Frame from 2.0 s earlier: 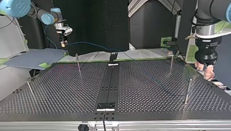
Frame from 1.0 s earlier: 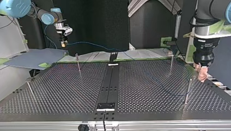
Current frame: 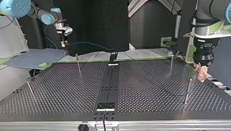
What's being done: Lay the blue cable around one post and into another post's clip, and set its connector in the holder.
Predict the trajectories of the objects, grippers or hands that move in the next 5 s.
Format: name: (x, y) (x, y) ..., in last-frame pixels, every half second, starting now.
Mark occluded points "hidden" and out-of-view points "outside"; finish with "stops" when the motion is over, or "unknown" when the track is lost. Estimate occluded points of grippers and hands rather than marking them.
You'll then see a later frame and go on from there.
robot's left gripper: (201, 68) (201, 68) (201, 68) (201, 68) (201, 68) (201, 68) (187, 65) (162, 59) (151, 51) (140, 44) (124, 39)

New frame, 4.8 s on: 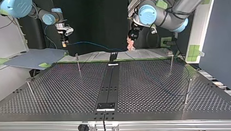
robot's left gripper: (130, 41) (116, 35) (102, 35) (89, 34) (75, 29) (74, 32) (88, 36) (90, 35) (89, 35) (89, 37) (90, 39)

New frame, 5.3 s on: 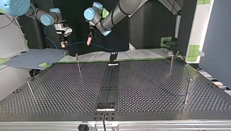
blue cable: (142, 68) (142, 68) (142, 68) (141, 68) (140, 68) (138, 68) (137, 69) (136, 70) (136, 70) stops
robot's left gripper: (90, 39) (90, 44) (93, 47) (91, 47) (85, 46) (85, 45) (81, 49) (83, 53) (86, 55) (87, 56) (88, 57)
robot's right gripper: (65, 45) (65, 45) (65, 45) (64, 45) (60, 45) (57, 47) (55, 50) (55, 52) (54, 54) (54, 55) (53, 57)

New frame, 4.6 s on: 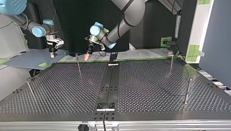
robot's left gripper: (87, 56) (88, 58) (91, 60) (92, 59) (93, 58) (93, 59) (95, 60) (95, 61) (94, 59) (93, 57) (93, 51)
robot's right gripper: (54, 55) (53, 57) (52, 58) (52, 59) (52, 59) (53, 58) (51, 59) (50, 61) (50, 60) (51, 59) (52, 59)

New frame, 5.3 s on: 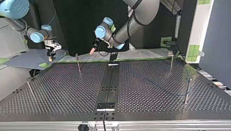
robot's left gripper: (94, 49) (91, 46) (88, 46) (88, 46) (88, 46) (88, 46) (89, 47) (89, 47) (93, 48) (97, 52) (102, 54)

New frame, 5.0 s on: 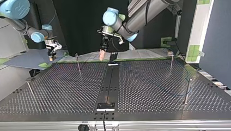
robot's left gripper: (102, 54) (108, 54) (118, 56) (128, 59) (140, 58) (155, 55) (166, 48) (178, 56) (179, 65) (184, 71) (184, 75)

